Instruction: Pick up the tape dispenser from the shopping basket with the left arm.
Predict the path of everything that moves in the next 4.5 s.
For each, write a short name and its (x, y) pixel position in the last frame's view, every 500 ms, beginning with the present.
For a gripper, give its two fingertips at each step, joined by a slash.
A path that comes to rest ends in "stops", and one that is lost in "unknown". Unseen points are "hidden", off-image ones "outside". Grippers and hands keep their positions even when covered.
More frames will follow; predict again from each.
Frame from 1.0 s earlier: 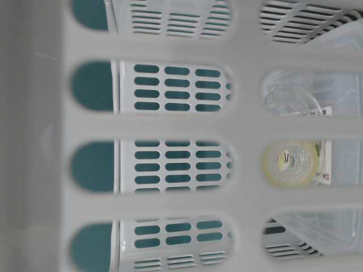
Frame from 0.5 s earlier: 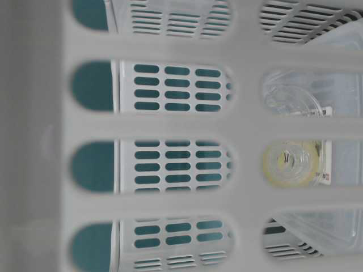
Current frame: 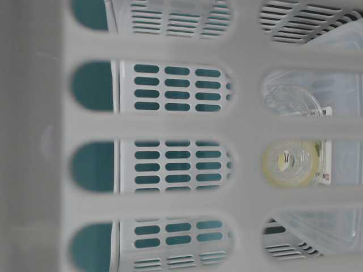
clear tape dispenser with yellowish tape roll: (293, 139) (293, 139) (291, 139) (199, 138) (68, 136) (61, 135) (55, 135) (52, 135) stops
black and white robot gripper: outside (208, 182)/(195, 169) (289, 163)/(273, 157) (202, 160)/(198, 156) (64, 160)/(67, 155) (58, 160)/(61, 154) (52, 159)/(55, 154) (48, 159)/(52, 154) stops

